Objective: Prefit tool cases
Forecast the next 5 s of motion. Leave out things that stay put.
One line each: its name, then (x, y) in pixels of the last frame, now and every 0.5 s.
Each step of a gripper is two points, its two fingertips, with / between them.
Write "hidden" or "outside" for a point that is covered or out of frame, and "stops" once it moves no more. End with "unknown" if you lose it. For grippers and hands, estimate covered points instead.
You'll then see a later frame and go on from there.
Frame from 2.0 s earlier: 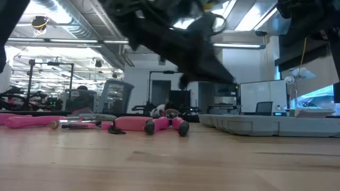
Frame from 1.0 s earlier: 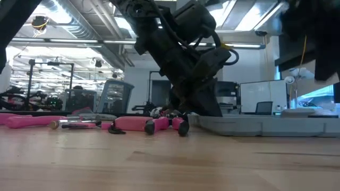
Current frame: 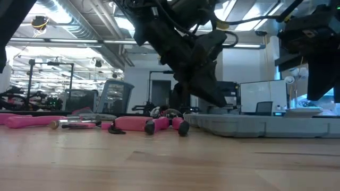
small pink and black tool holder: (325, 117) hidden hidden hidden hidden hidden hidden hidden (318, 111) (297, 78) (233, 28)
robot's left gripper: (224, 104)/(224, 104) (226, 107)/(226, 107) (228, 110)/(228, 110) (227, 110)/(227, 110) (219, 113)/(219, 113) (215, 109)/(215, 109) (222, 103)/(222, 103) (222, 103)/(222, 103) (222, 103)/(222, 103) (223, 77)/(223, 77) (184, 22)/(184, 22)
robot's right gripper: (311, 101)/(311, 101) (307, 112)/(307, 112) (307, 123)/(307, 123) (317, 94)/(317, 94) (330, 97)/(331, 98) outside outside/(329, 107) (338, 123)/(313, 120) (331, 127)/(328, 127) (296, 82)/(295, 82) (221, 27)/(221, 27)

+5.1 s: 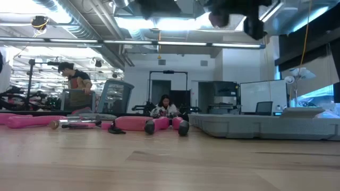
small pink and black tool holder: (219, 18) (190, 3) (190, 1) hidden hidden hidden hidden hidden hidden hidden hidden
robot's left gripper: (180, 11)/(180, 11) (174, 7)/(175, 5) outside outside outside (184, 2)/outside (177, 7)/outside (174, 8)/outside outside outside outside
robot's right gripper: (209, 14)/(209, 14) outside outside outside outside outside outside outside stops

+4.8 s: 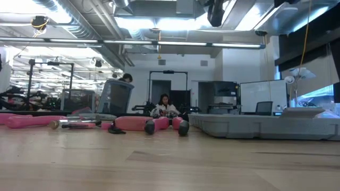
robot's left gripper: outside outside outside outside outside outside outside outside outside outside (140, 13)/(140, 13)
robot's right gripper: outside outside outside outside outside outside outside outside outside outside (271, 54)/(271, 54)

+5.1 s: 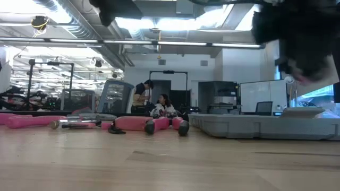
small pink and black tool holder: (307, 75) (328, 111) (329, 98) (329, 108) (330, 116) stops
robot's left gripper: (142, 17)/(142, 17) (147, 24)/(147, 24) (146, 23)/(146, 23) (147, 23)/(147, 23) (146, 23)/(146, 23) (146, 23)/(146, 23) (145, 24)/(145, 24) (145, 24)/(145, 24) (176, 36)/(176, 36) (236, 91)/(236, 91) (242, 111)/(242, 111)
robot's right gripper: (307, 75)/(307, 75) (338, 123)/(338, 123) (338, 107)/(338, 107) (331, 117)/(331, 118) (326, 122)/(329, 123) outside (336, 105)/outside (309, 100)/(309, 101) (311, 111)/(311, 111) (305, 98)/(305, 98) (313, 113)/(313, 113)

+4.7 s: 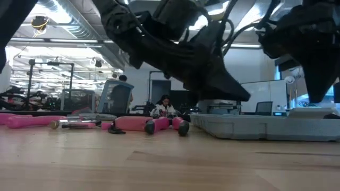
small pink and black tool holder: (331, 117) (329, 117) (326, 117) (326, 117) hidden hidden hidden (325, 118) (324, 119) hidden hidden
robot's left gripper: (248, 97)/(248, 97) (236, 118)/(236, 118) (233, 119)/(233, 119) stops
robot's right gripper: (315, 104)/(315, 104) (324, 114)/(324, 114) (335, 107)/(335, 107) (324, 113)/(324, 113) (323, 119)/(323, 119) (339, 114)/(339, 114) (331, 121)/(331, 121) (329, 121)/(329, 121) (323, 104)/(323, 104) (324, 115)/(324, 115) (319, 110)/(319, 110)

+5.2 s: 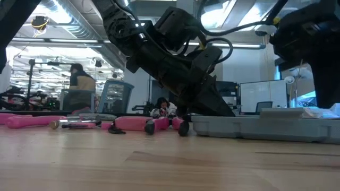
robot's left gripper: (231, 120)/(231, 120) (231, 120)/(231, 120) (231, 120)/(231, 120) (232, 120)/(232, 120) (229, 88)/(229, 88) (254, 70)/(254, 70) outside outside (331, 114)/(331, 114) (334, 142)/(334, 142) (322, 114)/(322, 114)
robot's right gripper: (322, 110)/(322, 110) (335, 120)/(335, 120) (328, 109)/(328, 109) (323, 120)/(323, 120) (310, 105)/(310, 105) (321, 100)/(321, 100) (333, 98)/(333, 98) (336, 110)/(336, 110) (334, 116)/(334, 116) (337, 140)/(337, 140) (320, 113)/(320, 113)

